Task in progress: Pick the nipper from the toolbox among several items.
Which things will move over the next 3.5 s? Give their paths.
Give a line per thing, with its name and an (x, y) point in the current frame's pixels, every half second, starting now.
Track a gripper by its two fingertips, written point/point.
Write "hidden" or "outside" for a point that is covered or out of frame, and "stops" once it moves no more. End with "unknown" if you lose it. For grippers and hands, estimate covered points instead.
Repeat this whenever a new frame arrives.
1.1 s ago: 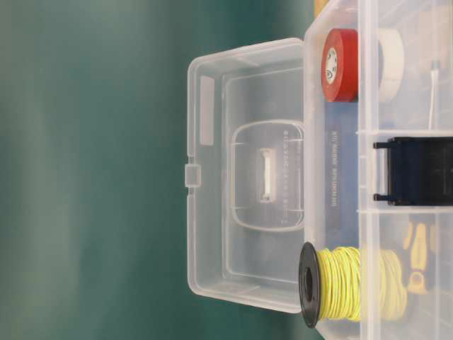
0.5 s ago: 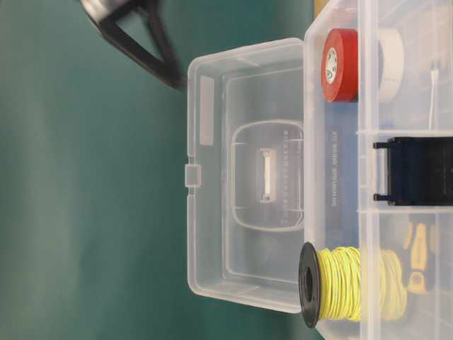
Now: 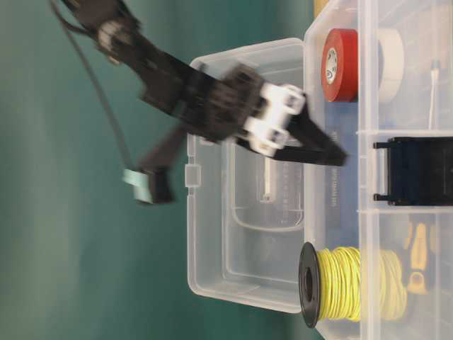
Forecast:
blue-handled nipper pliers: hidden hidden (332, 183) (259, 184) (299, 192) (444, 184) hidden hidden
black robot gripper: (346, 160)/(338, 162) (403, 165)/(393, 166) (350, 168)/(343, 167) (256, 164)/(251, 162) (297, 163)/(291, 160) (444, 153)/(432, 156) (404, 126)/(376, 138) (381, 110)/(343, 127)

